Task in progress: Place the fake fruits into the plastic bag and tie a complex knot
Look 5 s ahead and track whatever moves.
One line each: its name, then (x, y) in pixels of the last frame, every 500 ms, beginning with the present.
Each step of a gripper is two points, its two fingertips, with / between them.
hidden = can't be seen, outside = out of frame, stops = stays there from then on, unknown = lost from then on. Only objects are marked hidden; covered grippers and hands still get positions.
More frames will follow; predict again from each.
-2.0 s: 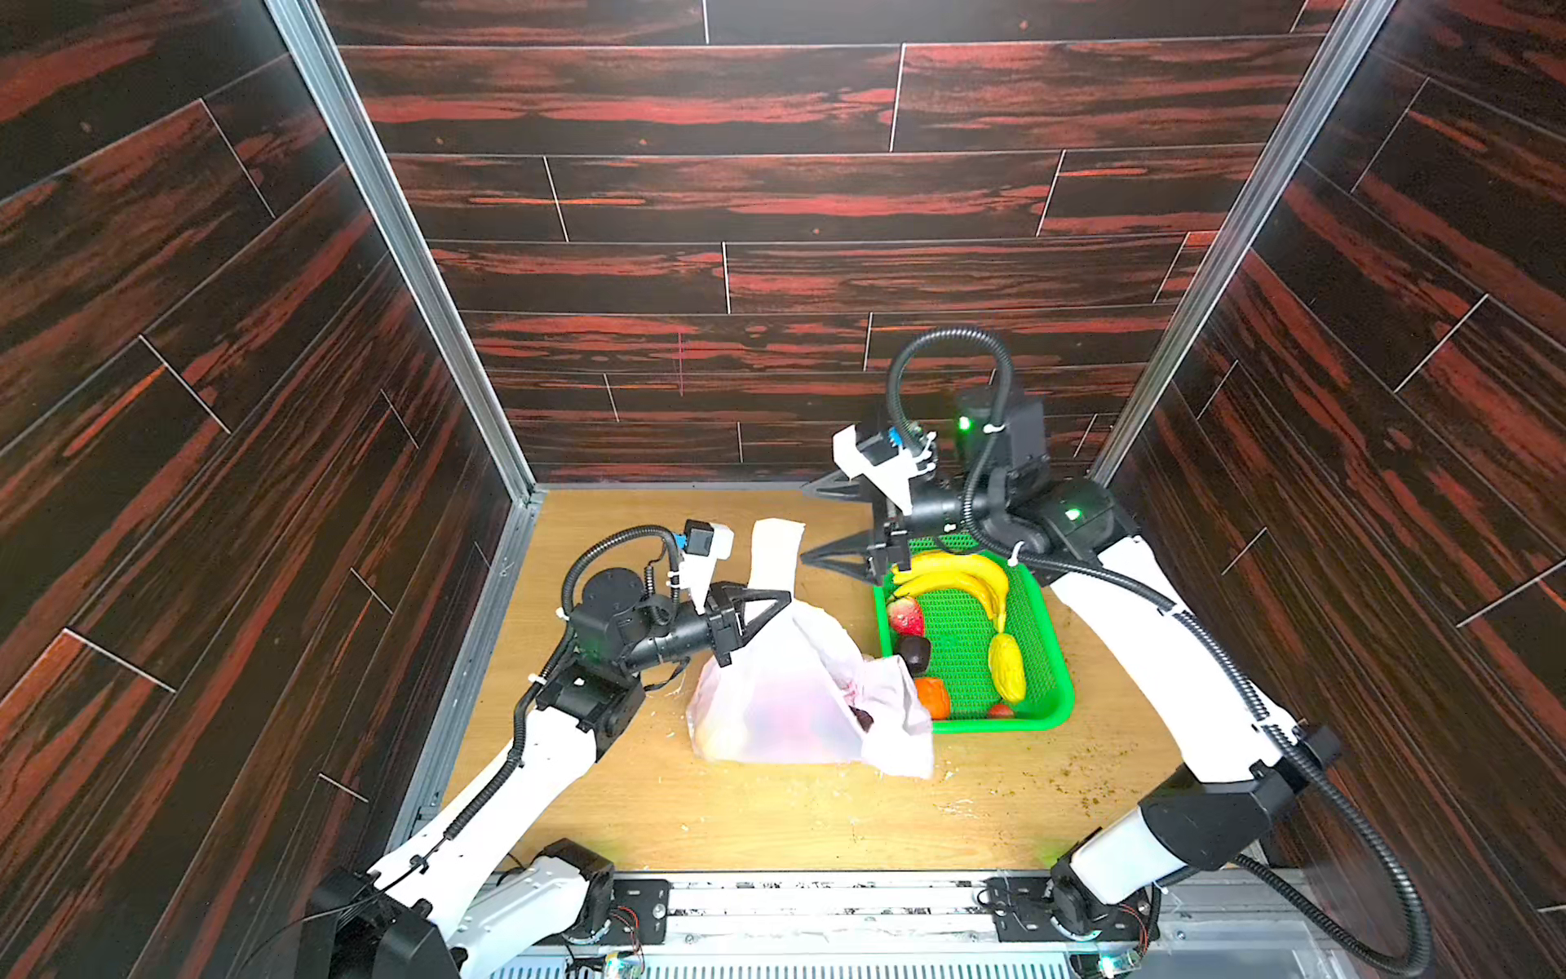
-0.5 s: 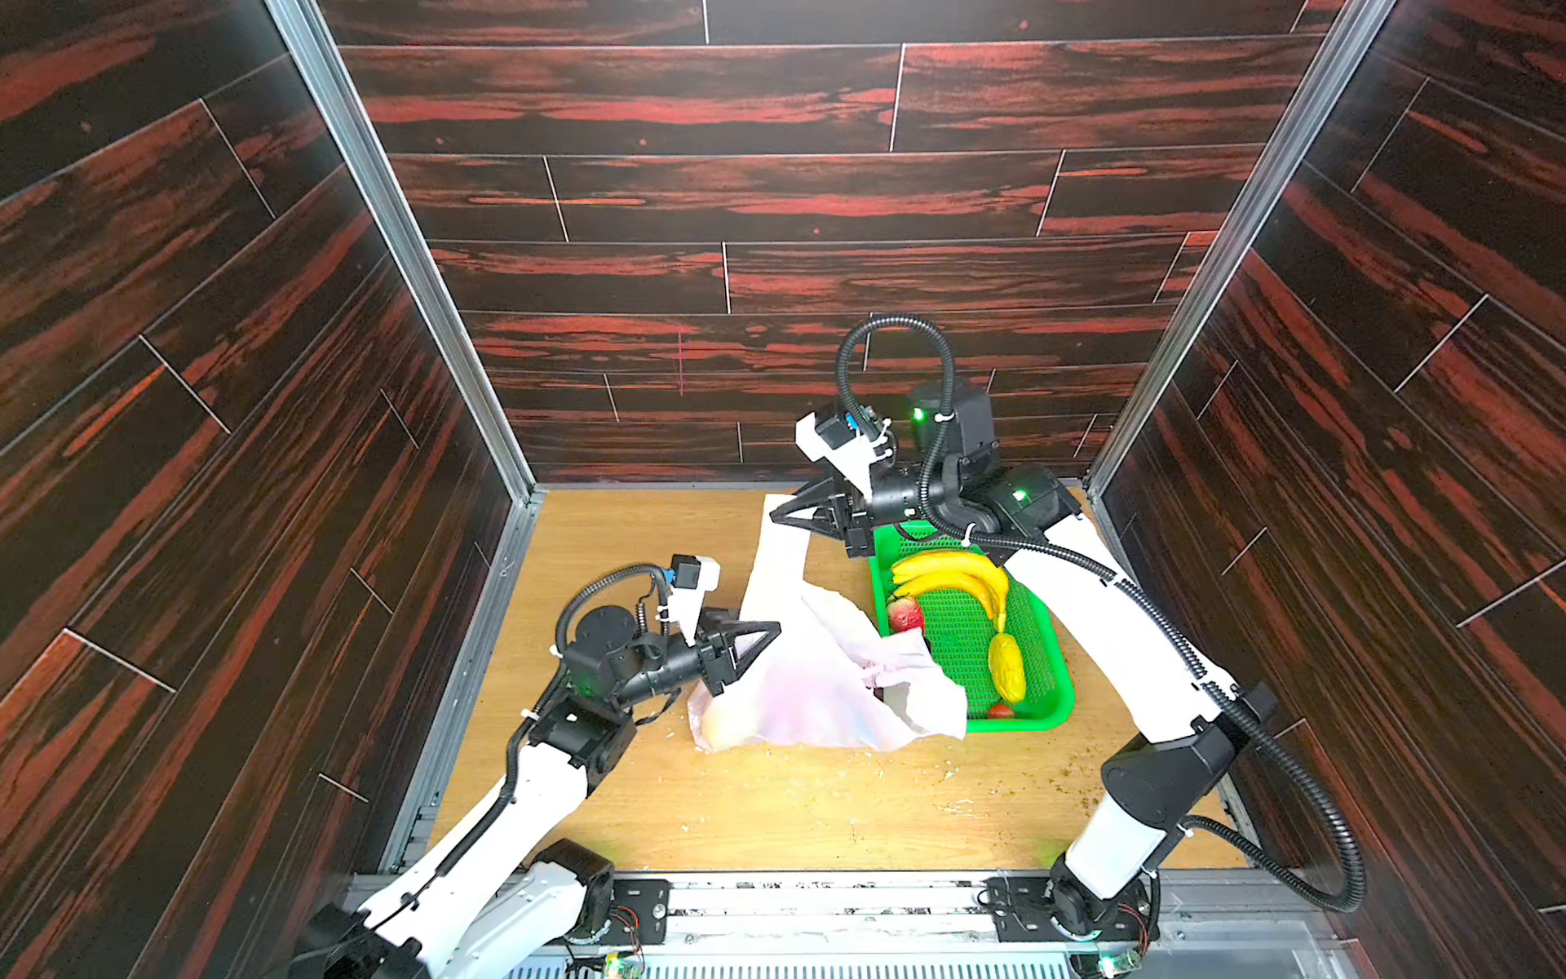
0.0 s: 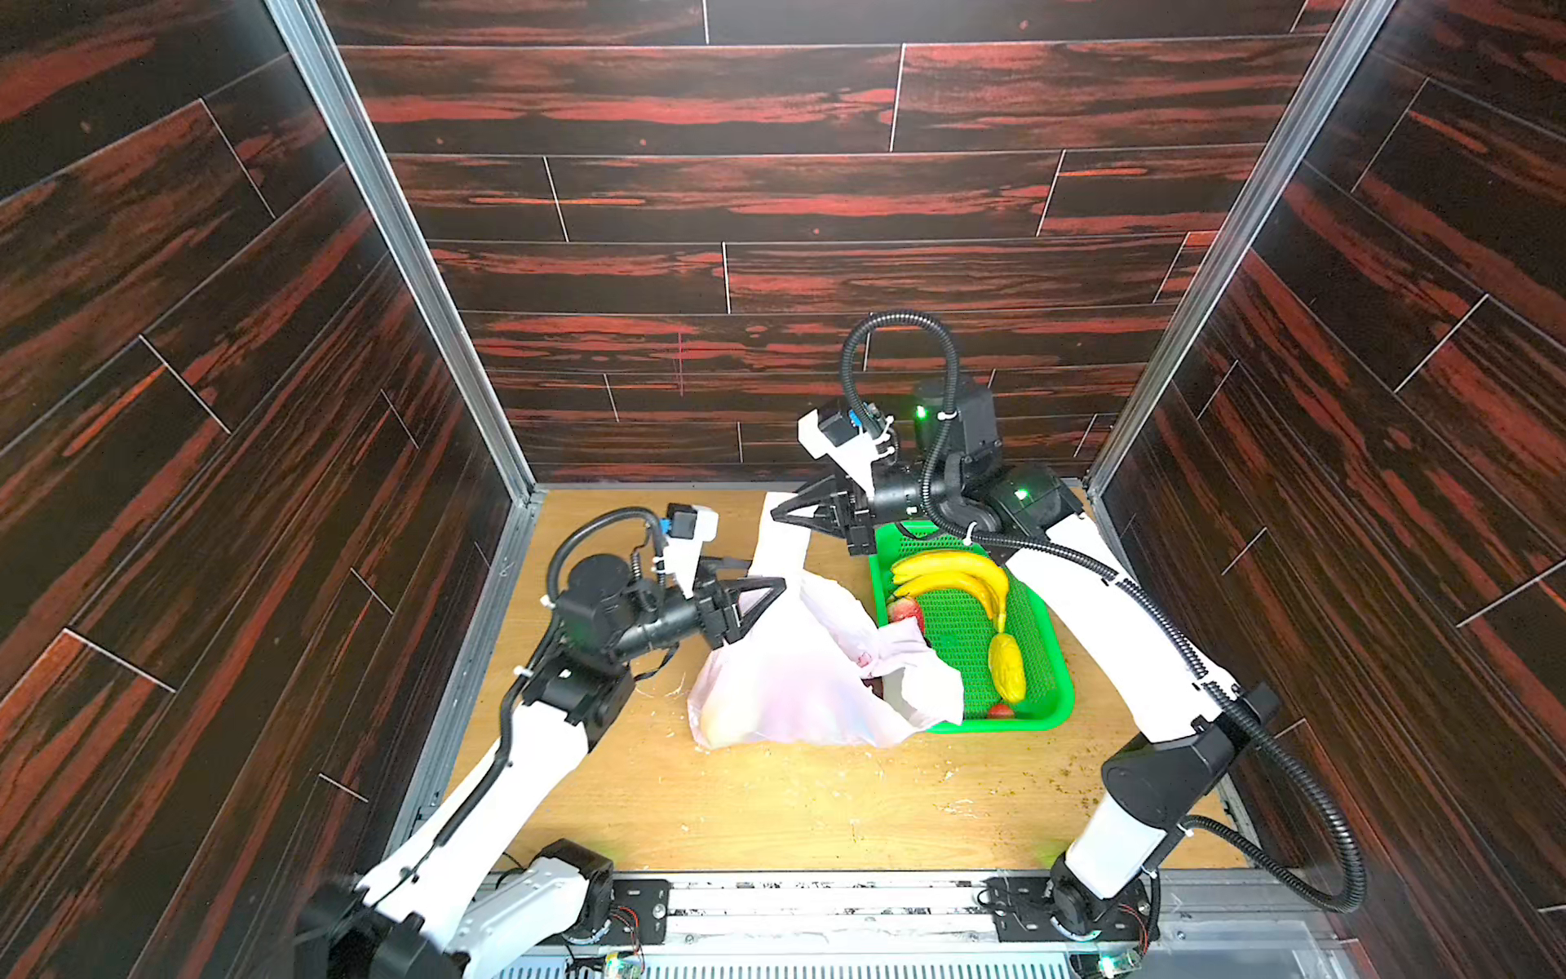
robot's left gripper: (765, 567)/(784, 583) (786, 579)/(787, 579) (762, 563)/(762, 563) (758, 562)/(758, 562) (758, 562)/(759, 563) (733, 562)/(751, 572) (680, 576)/(727, 597) (777, 599)/(798, 648) (849, 538)/(881, 576) (879, 545)/(881, 548) (852, 537)/(852, 538)
robot's right gripper: (774, 512)/(774, 511) (803, 498)/(807, 474) (968, 579)/(993, 520) (961, 651)/(973, 586) (911, 639)/(910, 613) (885, 608)/(885, 606) (882, 601)/(882, 599) (882, 601)/(882, 599) (882, 605)/(882, 603) (881, 604)/(882, 603) (900, 619)/(906, 575)

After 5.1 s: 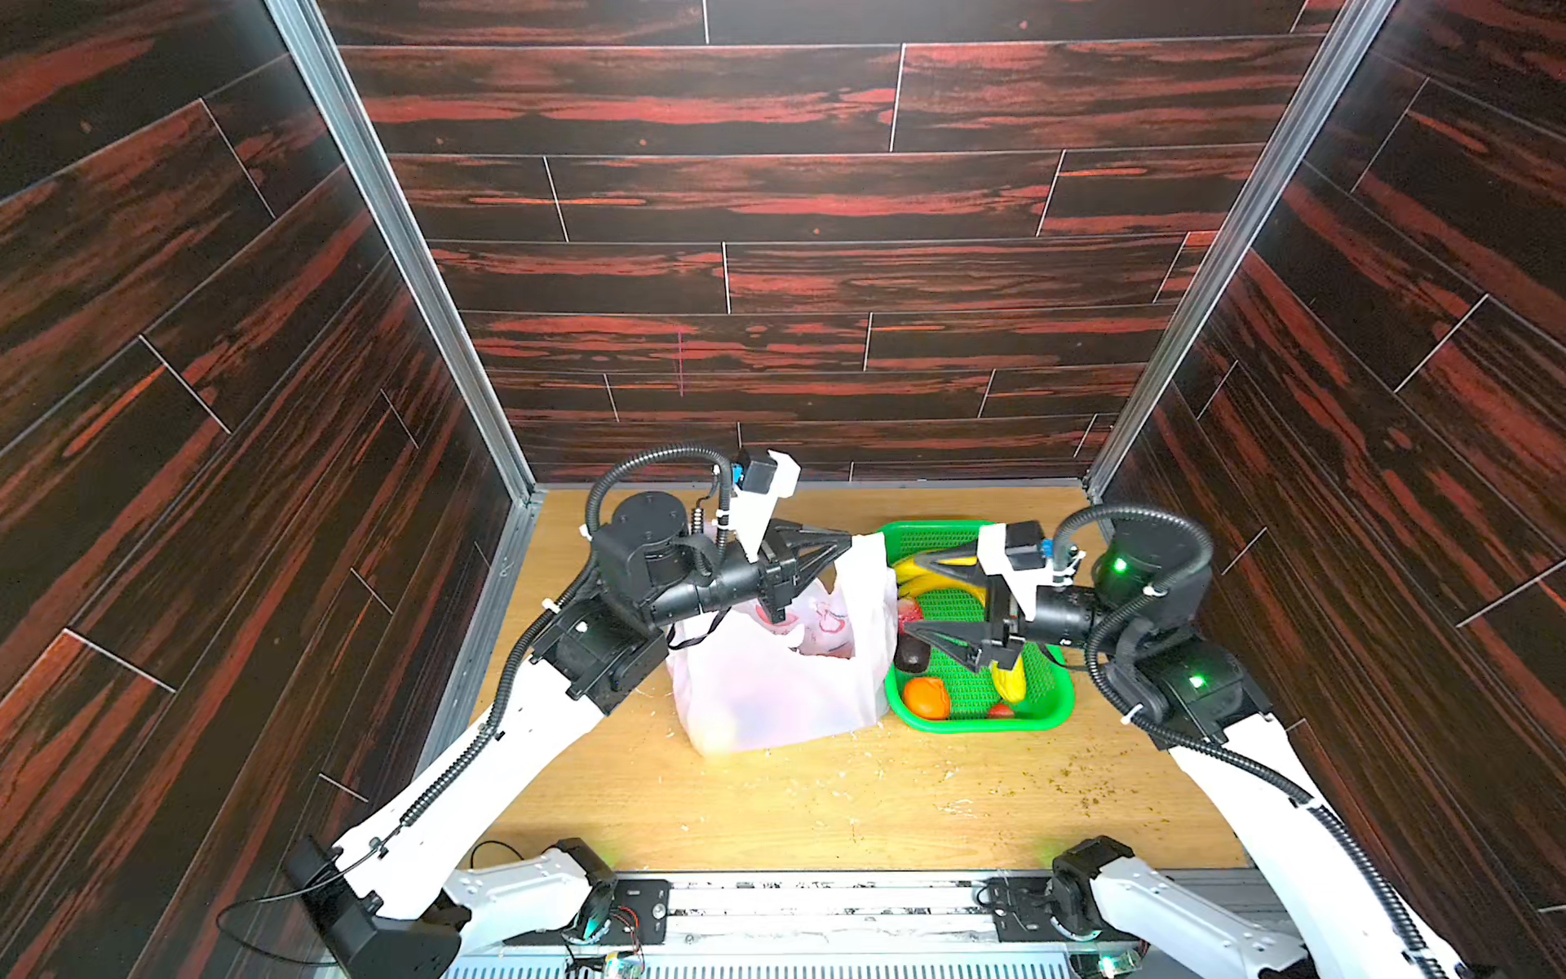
robot's left gripper: (849, 539)/(849, 539) (844, 540)/(844, 540) (837, 535)/(838, 536) (826, 529)/(826, 530) (779, 517)/(803, 541) (659, 588)/(718, 616) (650, 589)/(712, 604) (692, 571)/(732, 585) (731, 578)/(734, 580) (723, 588)/(724, 589) (706, 591)/(707, 592)
robot's right gripper: (904, 624)/(913, 563) (857, 597)/(856, 534) (831, 598)/(830, 591) (828, 618)/(828, 616) (828, 611)/(828, 610) (837, 608)/(837, 607) (837, 609)/(837, 608) (838, 610)/(839, 609) (841, 604)/(841, 603) (853, 596)/(853, 595) (908, 579)/(909, 578)

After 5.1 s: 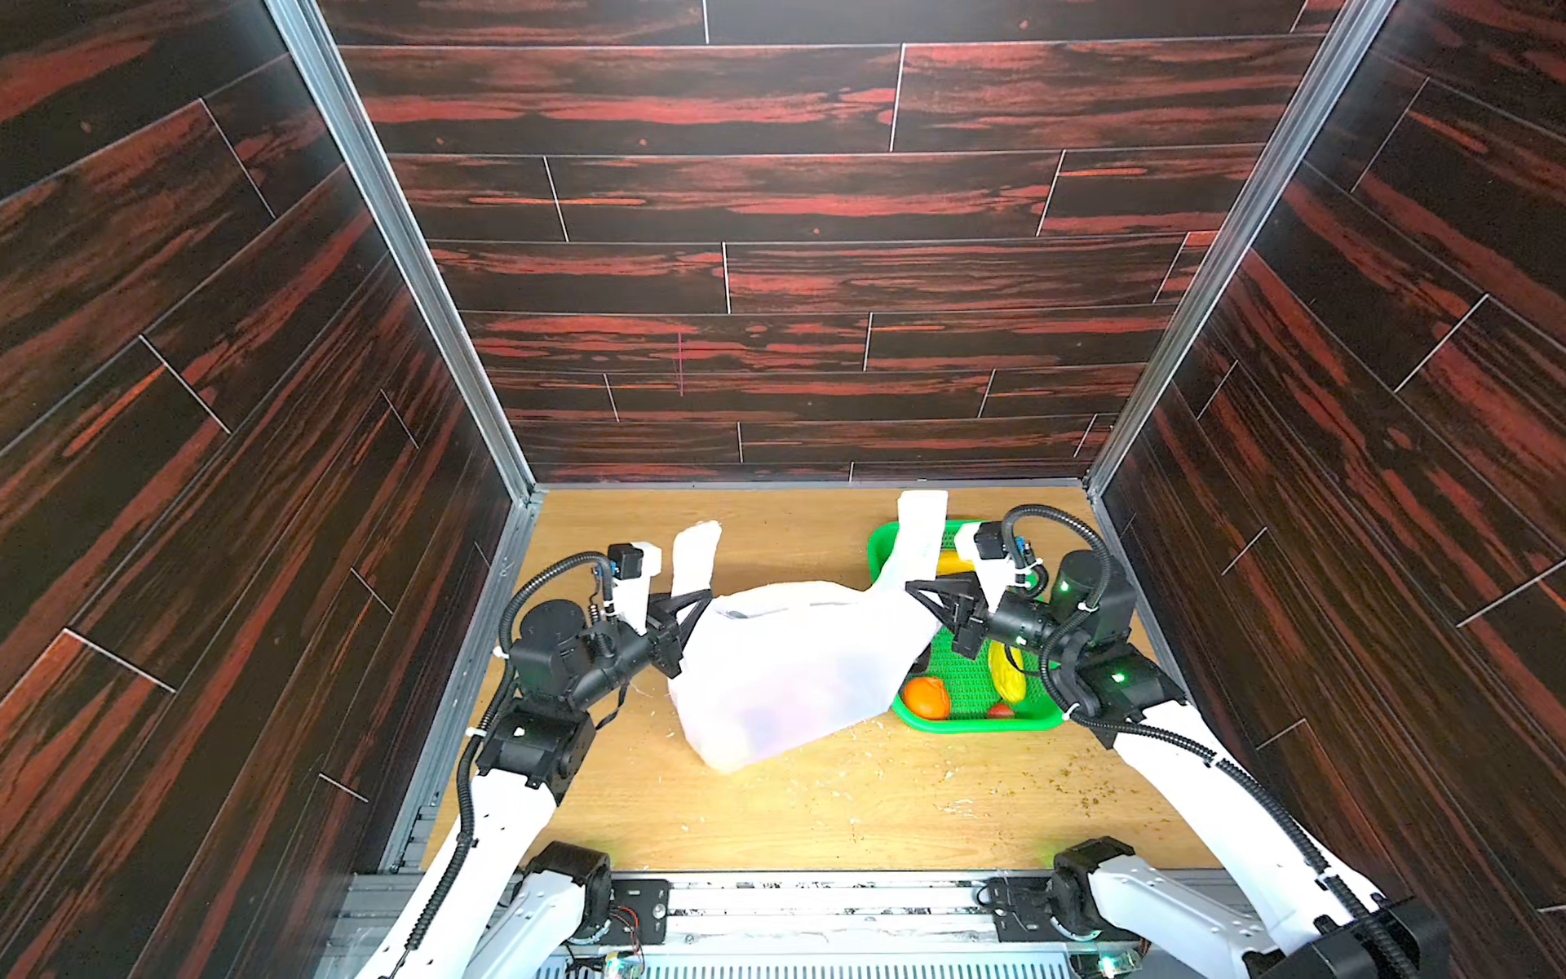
robot's left gripper: (708, 592)/(709, 593) (722, 599)/(722, 600) (739, 621)/(739, 622) (767, 633)/(767, 634) (780, 639)/(780, 640) (788, 637)/(788, 638) (789, 632)/(790, 632) stops
robot's right gripper: (907, 584)/(907, 584) (892, 582)/(892, 581) (868, 583)/(868, 582) (834, 599)/(834, 598) (827, 608)/(827, 607) (825, 620)/(825, 602) (826, 638)/(824, 586) (818, 629)/(817, 572) (814, 616)/(812, 556) (813, 614)/(811, 566) (810, 599)/(809, 584)

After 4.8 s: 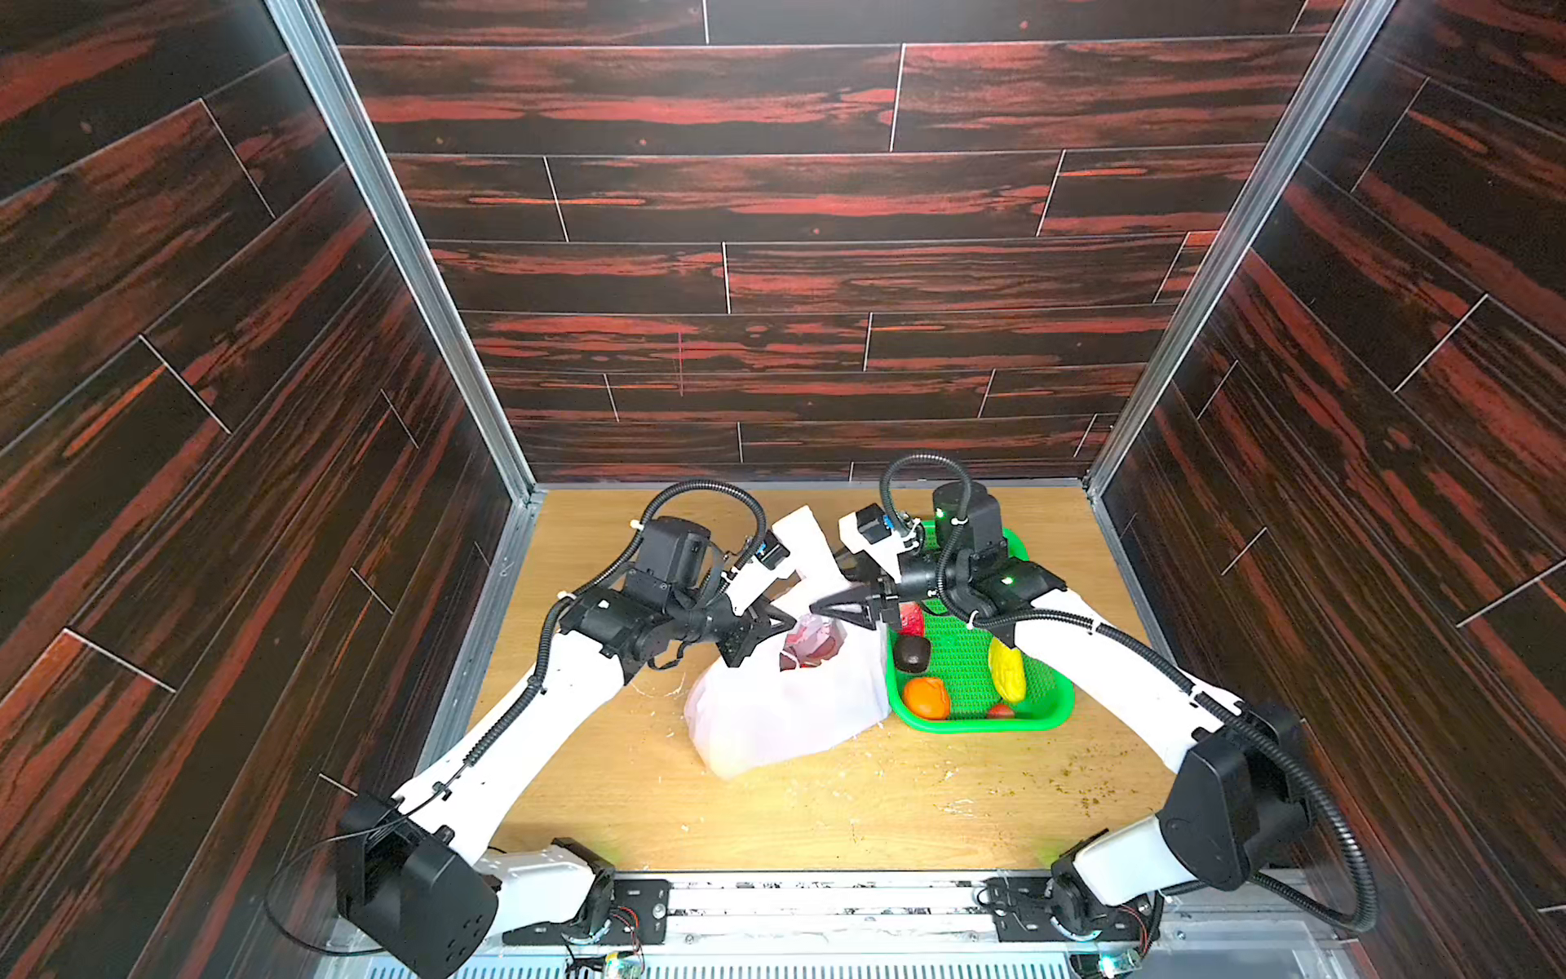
robot's left gripper: (793, 622)/(793, 623) (787, 609)/(794, 618) (732, 531)/(757, 546) (767, 515)/(787, 524) (818, 524)/(830, 546) (822, 539)/(830, 572) (818, 567)/(830, 601) (816, 584)/(828, 610) (821, 598)/(821, 598) stops
robot's right gripper: (811, 607)/(809, 575) (810, 590)/(810, 589) (811, 591)/(811, 590) (813, 596)/(813, 594) (815, 602)/(814, 600) (817, 601)/(817, 600) (818, 594)/(818, 593) (819, 587)/(819, 586) (821, 584)/(821, 582) (829, 593)/(831, 574) (839, 607)/(850, 556)

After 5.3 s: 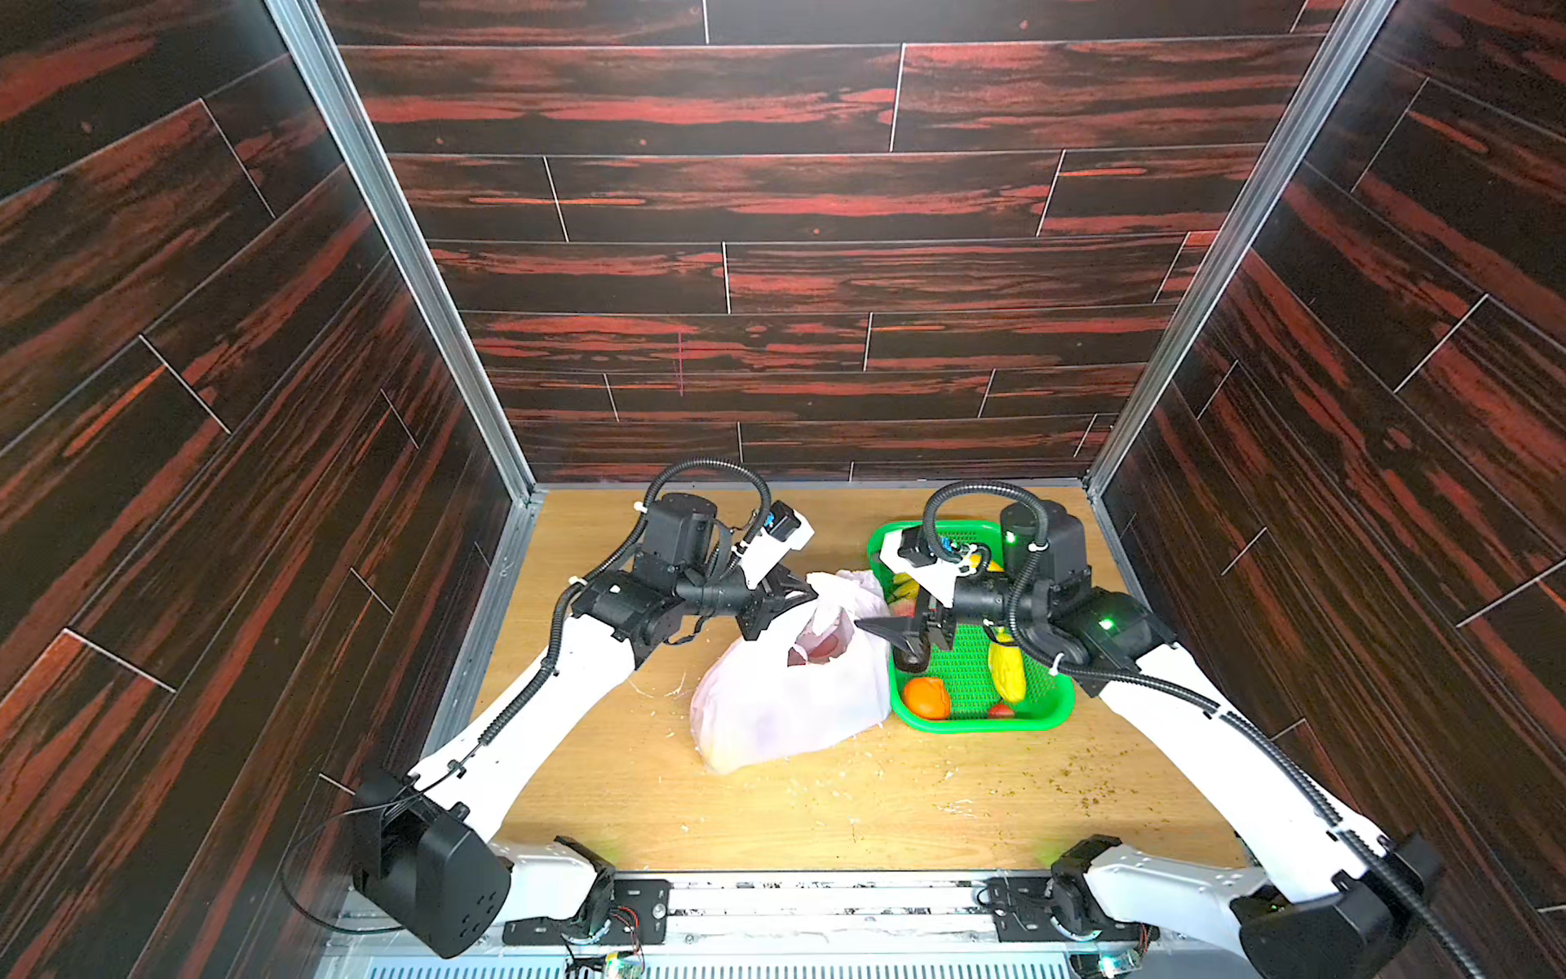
robot's left gripper: (817, 592)/(817, 593) (817, 592)/(817, 592) (816, 591)/(816, 592) (815, 590)/(815, 590) (802, 582)/(809, 594) (783, 580)/(804, 608) (795, 587)/(796, 588) (798, 587)/(799, 588) (799, 583)/(799, 584) (751, 552)/(765, 562) (719, 545)/(737, 552)
robot's right gripper: (856, 621)/(871, 559) (856, 614)/(871, 547) (832, 613)/(837, 562) (821, 610)/(822, 586) (818, 598)/(818, 597) (825, 594)/(825, 592) (829, 590)/(830, 588) (821, 568)/(822, 566) (814, 559)/(815, 558) stops

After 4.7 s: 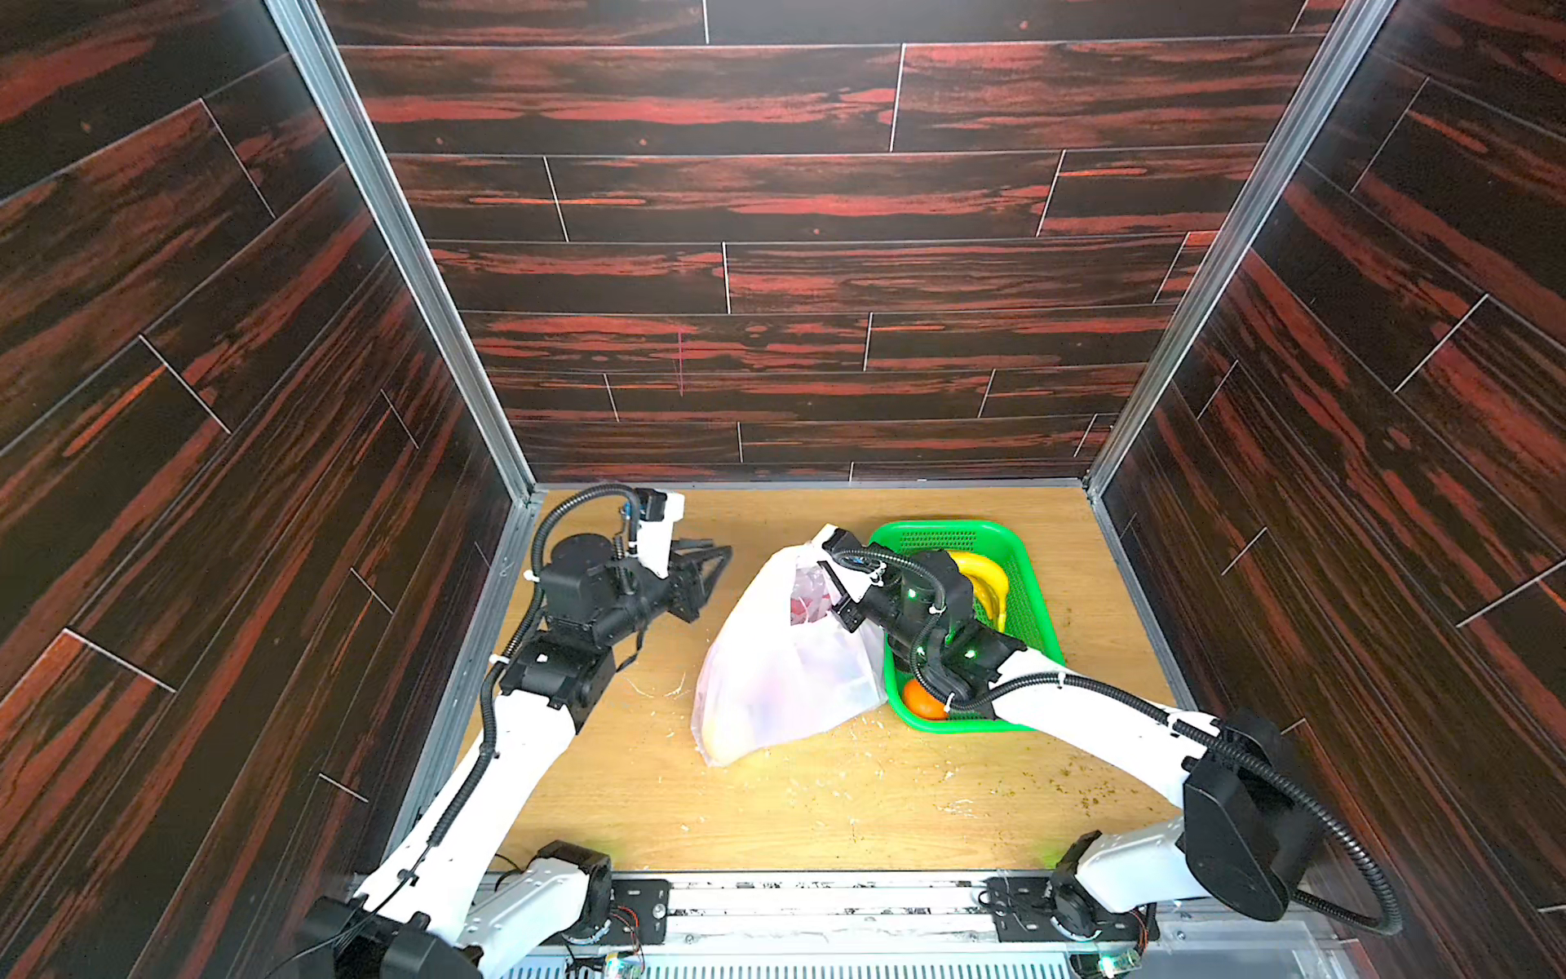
robot's left gripper: (716, 544)/(732, 552) (731, 542)/(751, 554) (762, 558)/(777, 575) (785, 573)/(798, 594) (796, 571)/(807, 590) (803, 576)/(806, 580) stops
robot's right gripper: (814, 555)/(815, 554) (812, 556)/(813, 555) (813, 556)/(814, 555) (813, 564)/(814, 563) (812, 571)/(813, 570) (810, 574)/(811, 573) (810, 575)/(811, 574) (809, 577)/(810, 576) (808, 577)/(809, 576) (808, 577)/(809, 576) (816, 597)/(850, 554)

